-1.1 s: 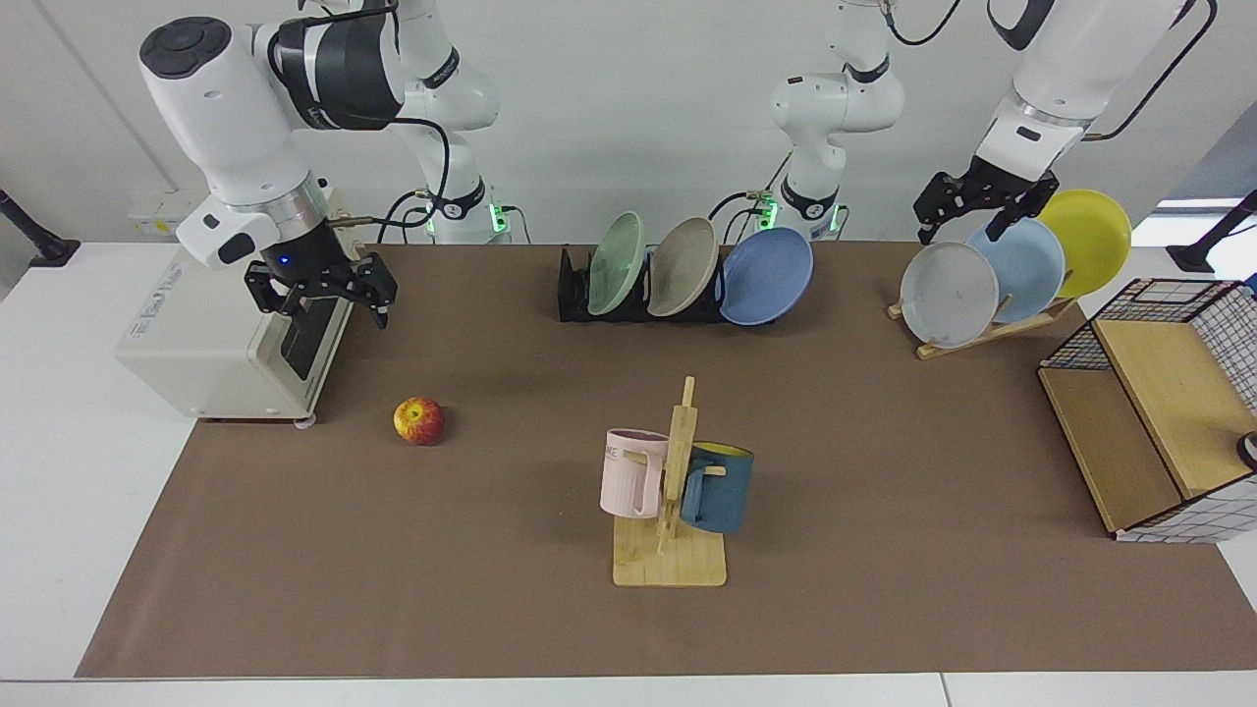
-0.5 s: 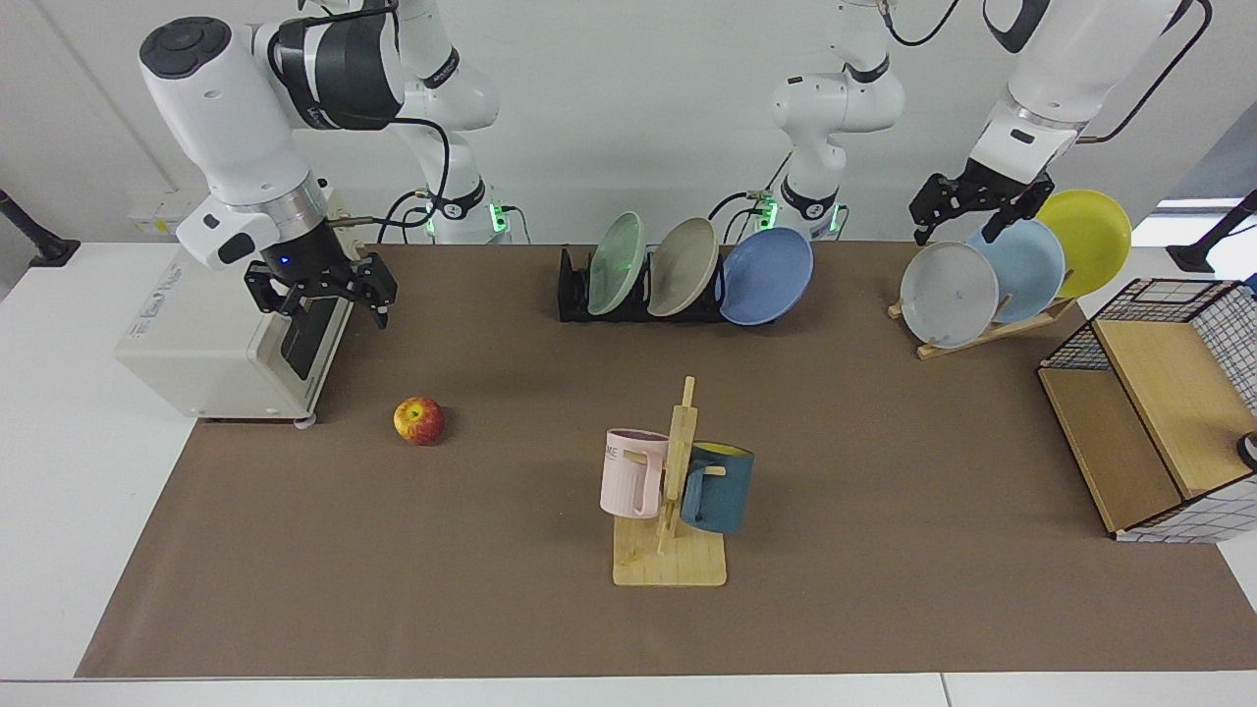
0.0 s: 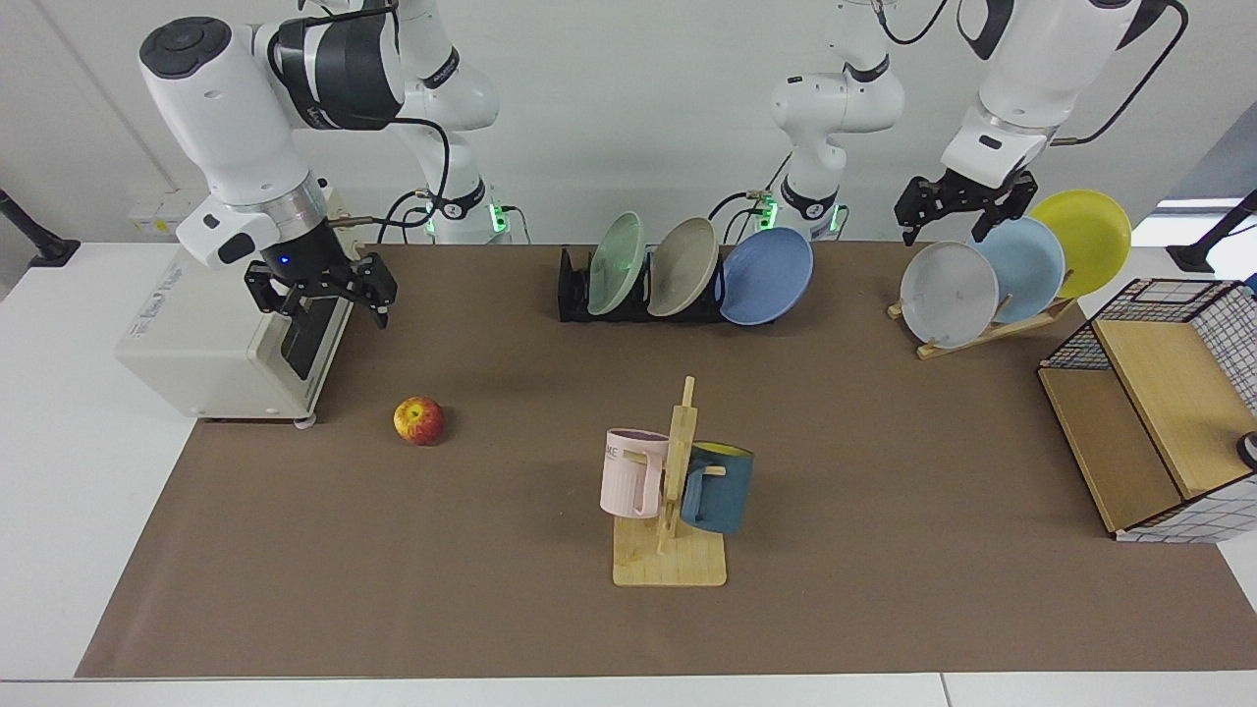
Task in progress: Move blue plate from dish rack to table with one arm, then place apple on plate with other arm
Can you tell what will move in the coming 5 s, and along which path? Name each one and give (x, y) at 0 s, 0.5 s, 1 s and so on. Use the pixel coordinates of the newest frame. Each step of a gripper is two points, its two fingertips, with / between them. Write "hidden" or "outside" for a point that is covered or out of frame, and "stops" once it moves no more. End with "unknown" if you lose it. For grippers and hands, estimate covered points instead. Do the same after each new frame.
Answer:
blue plate: (766, 275) (766, 275) (766, 275) (766, 275) (765, 276) (766, 275) (775, 273) (811, 281) (748, 337) (679, 364) (658, 365)
red-yellow apple: (418, 420) (418, 420) (418, 420) (418, 420) (418, 420) (417, 420) (414, 420) (404, 408) (384, 365) (378, 346) (385, 346)
robot's left gripper: (911, 244)/(975, 240) (815, 238)/(874, 226) (793, 265)/(841, 253) (791, 271)/(834, 260) (796, 271)/(821, 264) (804, 261)/(808, 260) (812, 243)/(816, 242) (869, 245)/(873, 243) (804, 324)/(808, 324) (722, 363)/(725, 362) (707, 361)/(711, 361)
robot's right gripper: (311, 331)/(382, 326) (321, 338)/(392, 332) (357, 395)/(421, 389) (378, 424)/(437, 418) (392, 436)/(446, 430) (395, 437)/(449, 432) (400, 438)/(442, 433) (389, 427)/(433, 423) (366, 377)/(414, 374) (360, 361)/(409, 358) (367, 361)/(416, 357)

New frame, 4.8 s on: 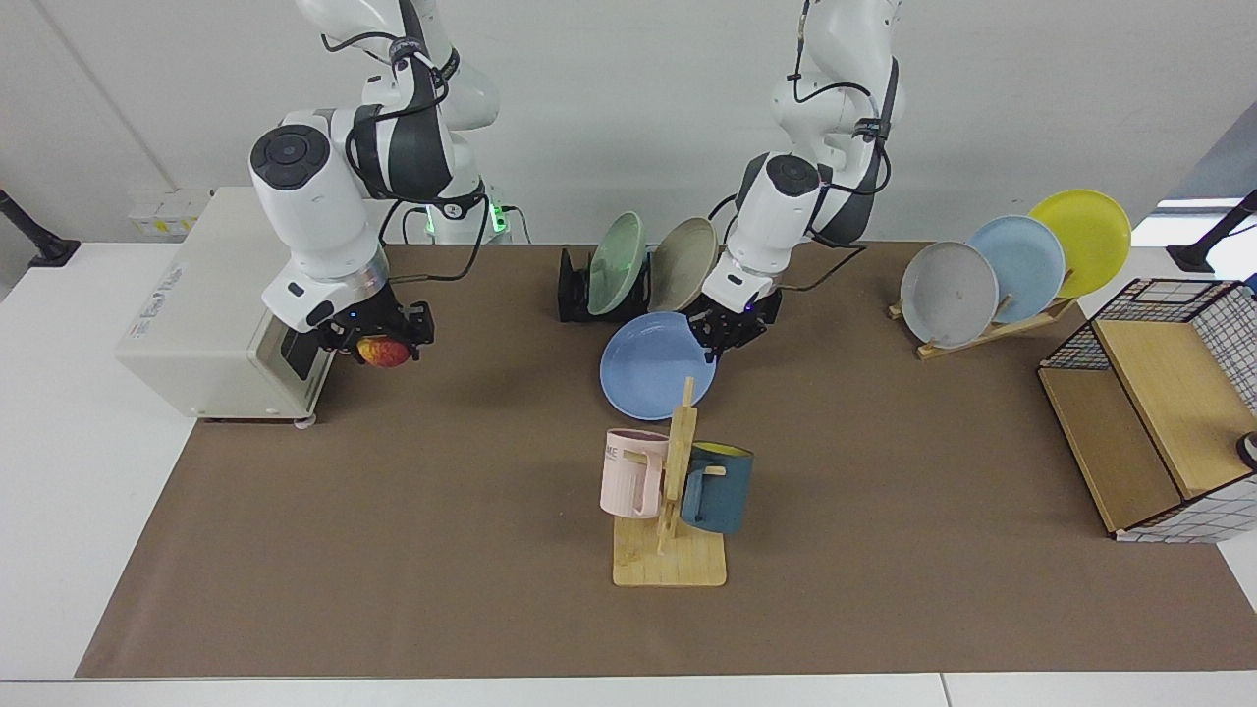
red-yellow apple: (385, 346) (385, 346) (388, 346) (406, 344) (499, 332) (620, 322) (650, 341) (663, 350) stops
robot's left gripper: (708, 362)/(711, 362) (709, 361)/(712, 361) (699, 364)/(733, 363) (750, 362)/(801, 356) (859, 306)/(918, 299) (951, 286)/(1012, 279) (946, 284)/(1006, 277) stops
robot's right gripper: (366, 361)/(416, 357) (367, 361)/(416, 357) (367, 361)/(417, 357) (392, 359)/(440, 355) (484, 345)/(531, 344) (596, 333)/(638, 336) (636, 354)/(675, 359) (643, 359)/(681, 365) (624, 330)/(677, 339) (522, 340)/(584, 341) (368, 361)/(435, 355)

